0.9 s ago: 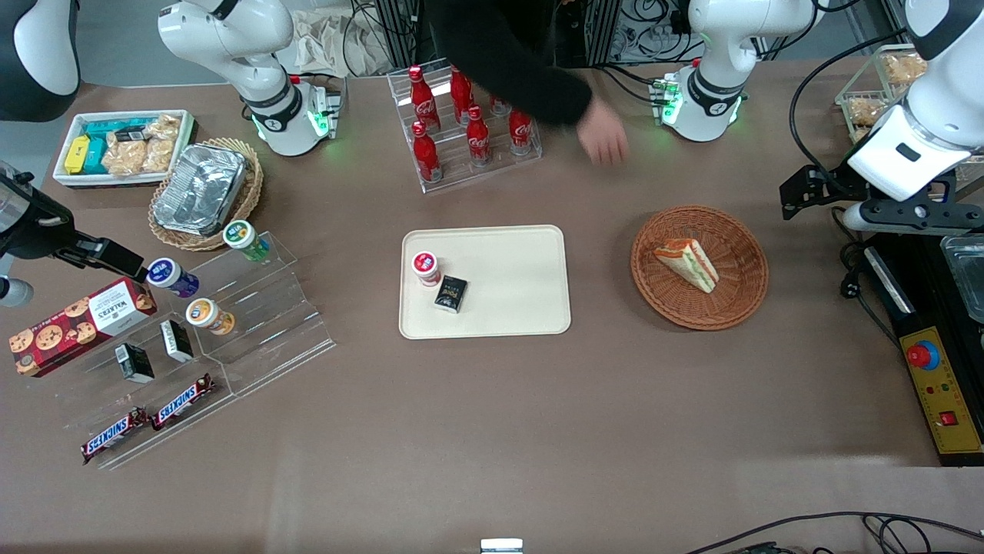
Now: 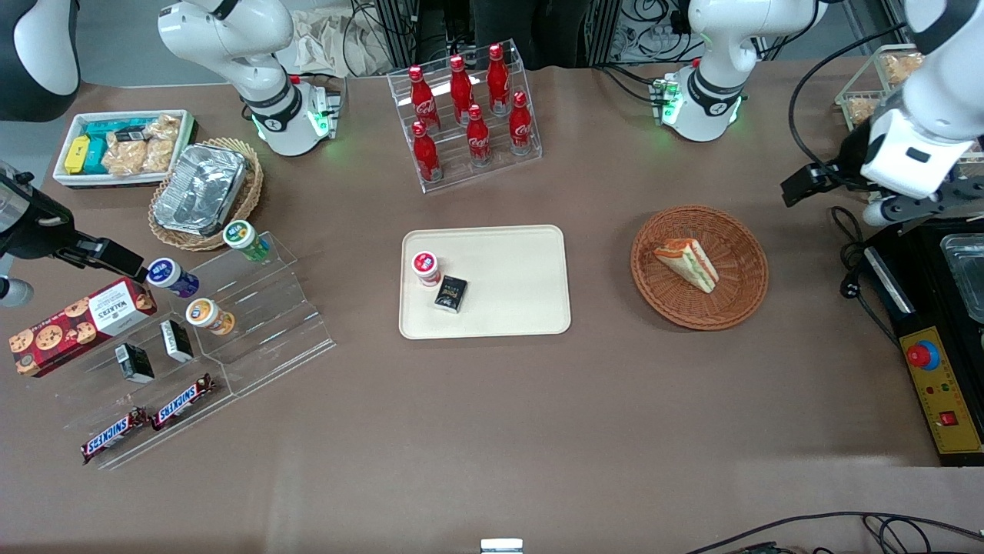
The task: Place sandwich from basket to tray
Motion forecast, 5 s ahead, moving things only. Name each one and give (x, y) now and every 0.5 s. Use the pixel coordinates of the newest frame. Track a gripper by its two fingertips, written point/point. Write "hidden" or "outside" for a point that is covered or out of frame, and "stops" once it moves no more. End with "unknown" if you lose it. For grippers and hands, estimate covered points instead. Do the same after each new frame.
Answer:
wrapped triangular sandwich: (687, 263) (687, 263) (687, 263) (687, 263) (697, 261) (706, 260) (687, 253) (608, 250) (555, 270) (548, 282) (547, 282)
gripper: (786, 203)/(840, 187) (730, 224)/(762, 194) (699, 248)/(725, 219) (680, 267)/(705, 240) (673, 270)/(691, 251) (684, 267)/(692, 259) (698, 248)/(707, 242) (583, 226)/(593, 224) (538, 257)/(547, 256) (538, 270)/(547, 270) (531, 269)/(555, 270)

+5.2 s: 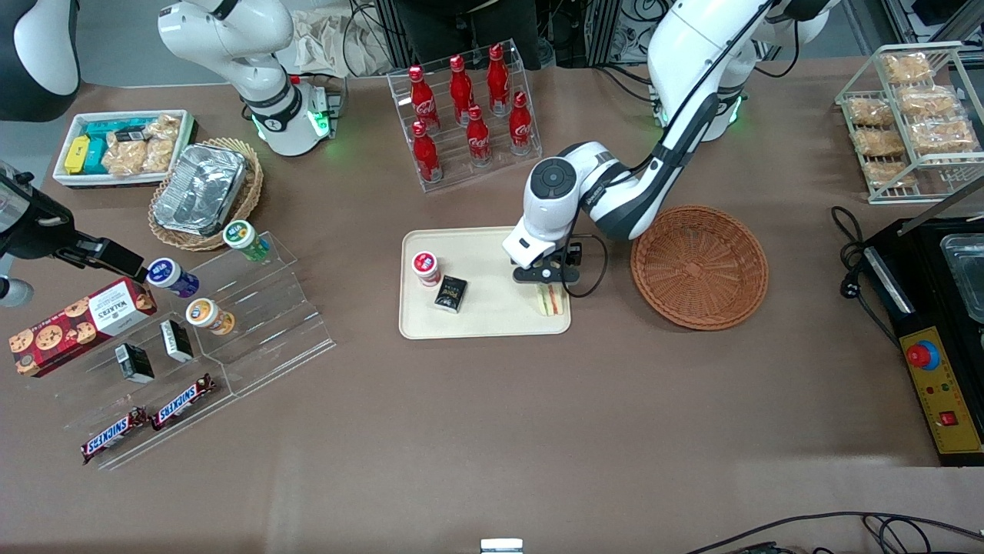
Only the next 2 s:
gripper: (525, 268)/(561, 269) (520, 271)/(562, 272) (594, 258)/(647, 250) (685, 256)/(741, 247) (769, 235)/(829, 230)

